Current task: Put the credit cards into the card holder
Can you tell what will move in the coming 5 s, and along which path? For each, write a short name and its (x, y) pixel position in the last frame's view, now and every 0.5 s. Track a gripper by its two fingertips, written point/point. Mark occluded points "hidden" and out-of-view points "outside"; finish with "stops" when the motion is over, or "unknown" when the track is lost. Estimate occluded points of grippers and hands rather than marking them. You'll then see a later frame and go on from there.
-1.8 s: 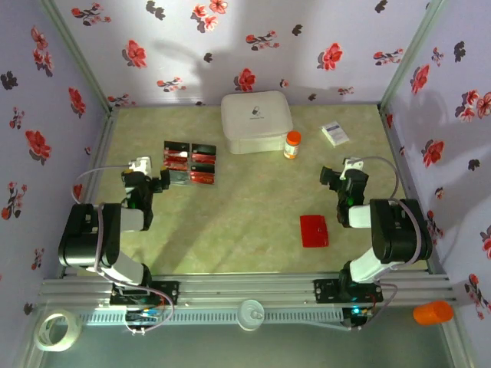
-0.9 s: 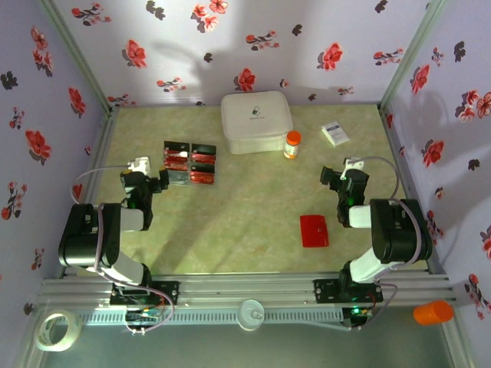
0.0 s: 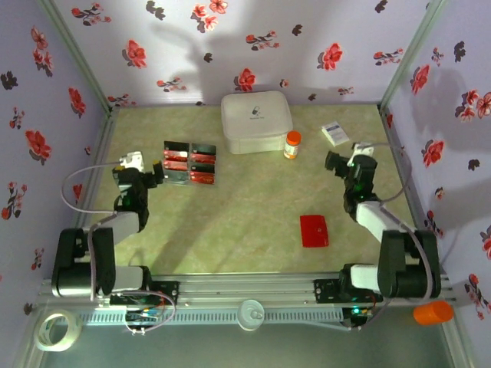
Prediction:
red card holder wallet: (314, 231) (314, 231) (314, 231) (314, 231) (314, 231) (311, 229) (306, 226) (302, 223) (291, 214) stops
robot's left gripper: (123, 165)/(151, 159) (126, 157)/(150, 143) (182, 174)/(203, 161) (205, 170)/(228, 161) (205, 168)/(228, 159) (203, 170)/(227, 161) (204, 171)/(227, 162) (205, 172)/(229, 164) (208, 176)/(232, 168) (210, 176)/(235, 168) (212, 176)/(236, 169)
robot's right gripper: (337, 150)/(364, 157) (333, 149)/(350, 163) (325, 200)/(338, 212) (322, 220)/(337, 232) (313, 229)/(330, 240) (305, 223)/(319, 233) (302, 223)/(314, 233) (304, 225)/(311, 231) (297, 215)/(300, 218) stops

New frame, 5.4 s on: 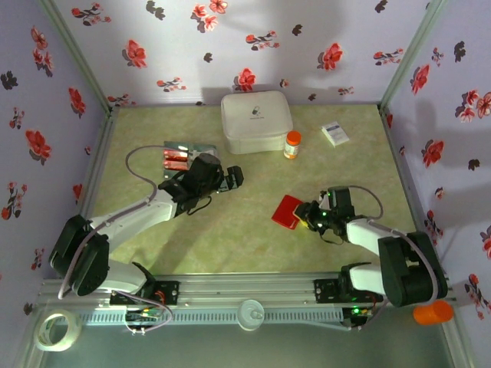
red card holder wallet: (288, 212) (282, 207) (264, 197) (246, 186) (229, 177) (227, 179) (225, 181) (226, 183) (227, 187) (229, 186) (231, 179)
robot's left gripper: (212, 177)/(237, 170) (214, 178)/(238, 172) (212, 177)/(237, 172) (199, 164)/(219, 155) (212, 164)/(224, 156) (218, 159)/(222, 155) (220, 158)/(221, 158) (219, 164)/(219, 163) (221, 167)/(222, 166) (222, 166)/(222, 165) (221, 158)/(222, 157)
robot's right gripper: (295, 211)/(299, 216) (292, 208)/(293, 210) (286, 193)/(286, 193) (256, 176)/(257, 176) (241, 174)/(241, 175) (238, 175)/(238, 175) (240, 176)/(244, 182) (242, 177)/(255, 178) (226, 187)/(240, 184) (258, 193)/(266, 192) (259, 178)/(273, 180)

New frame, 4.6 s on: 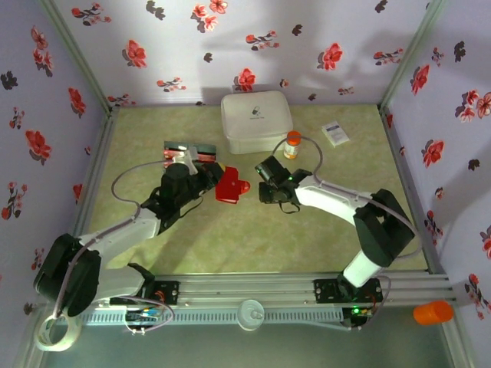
red card holder wallet: (229, 185) (232, 176) (234, 168) (236, 159) (237, 157) (238, 156) (238, 156) (239, 156) (238, 156) (238, 156) (238, 160)
robot's left gripper: (221, 164)/(222, 163) (222, 155)/(222, 154) (223, 145)/(223, 144) (224, 140)/(224, 139) (224, 137)/(224, 136) stops
robot's right gripper: (263, 192)/(272, 192) (256, 171)/(269, 174) (248, 161)/(254, 165) (250, 159)/(254, 162) (249, 153)/(251, 157) (249, 150)/(249, 154) (250, 155)/(250, 158) (254, 151)/(253, 156) (249, 154)/(248, 158) (249, 153)/(248, 157) (249, 154)/(249, 154)

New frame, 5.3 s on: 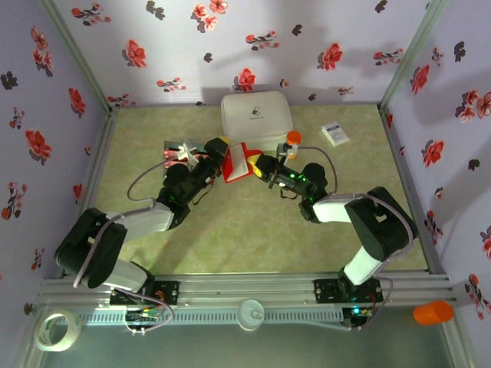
red card holder wallet: (239, 163) (239, 171) (240, 180) (243, 194) (243, 208) (240, 223) (241, 224) (243, 225) (244, 225) (243, 225) (239, 227)
robot's left gripper: (226, 150)/(226, 137) (218, 155)/(229, 141) (210, 173)/(233, 165) (208, 192)/(234, 190) (207, 207)/(234, 209) (205, 212)/(232, 215) (206, 209)/(233, 213) (206, 207)/(233, 212) (206, 204)/(233, 207) (199, 211)/(226, 214) (199, 213)/(226, 214)
robot's right gripper: (249, 158)/(249, 158) (251, 166)/(251, 166) (253, 174)/(253, 174) (258, 187)/(258, 188) (260, 199)/(260, 200) (257, 216)/(258, 216) (262, 207)/(268, 213) (270, 210)/(274, 212) (256, 212)/(258, 212) (263, 223)/(264, 223) (264, 223)/(264, 223)

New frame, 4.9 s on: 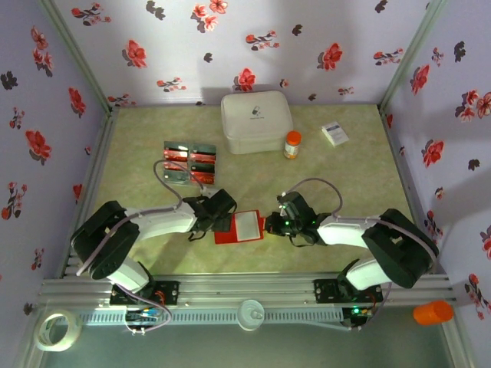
robot's left gripper: (197, 215)/(224, 217) (225, 189)/(252, 185) (246, 211)/(267, 203) (232, 217)/(254, 211) (232, 217)/(255, 213) (234, 207)/(256, 202) (221, 215)/(243, 210) (225, 213)/(247, 209) (233, 215)/(254, 212) (221, 198)/(242, 192) (167, 171)/(187, 158)
robot's right gripper: (264, 223)/(265, 224) (264, 223)/(264, 224) (264, 223)/(264, 224) (264, 223)/(265, 223) (263, 220)/(264, 220) (259, 217)/(260, 218) (261, 222)/(261, 222) (261, 221)/(262, 221) (263, 220)/(263, 220) (262, 219)/(263, 219) (255, 214)/(255, 214)

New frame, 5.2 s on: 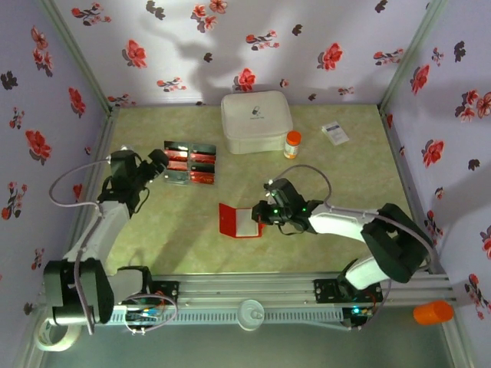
clear rack of red and black cards: (189, 163) (189, 163) (191, 163) (198, 164) (214, 166) (230, 168) (240, 169) stops
robot's left gripper: (141, 171)/(159, 154) (148, 162)/(165, 147) (156, 159)/(171, 146) (173, 160)/(186, 148) (209, 165)/(223, 155) (208, 155)/(221, 144) (234, 170)/(251, 162) (233, 203)/(251, 196) (225, 214)/(241, 210) (228, 218)/(234, 217) (227, 220)/(236, 219)
robot's right gripper: (250, 213)/(251, 213) (236, 215)/(236, 215) (231, 217)/(232, 217) (230, 218)/(230, 218) (228, 218)/(228, 218) (229, 216)/(229, 216) (247, 209)/(248, 209) (259, 208)/(260, 209) (252, 204)/(252, 204) (249, 210)/(250, 211) (247, 212)/(247, 212)

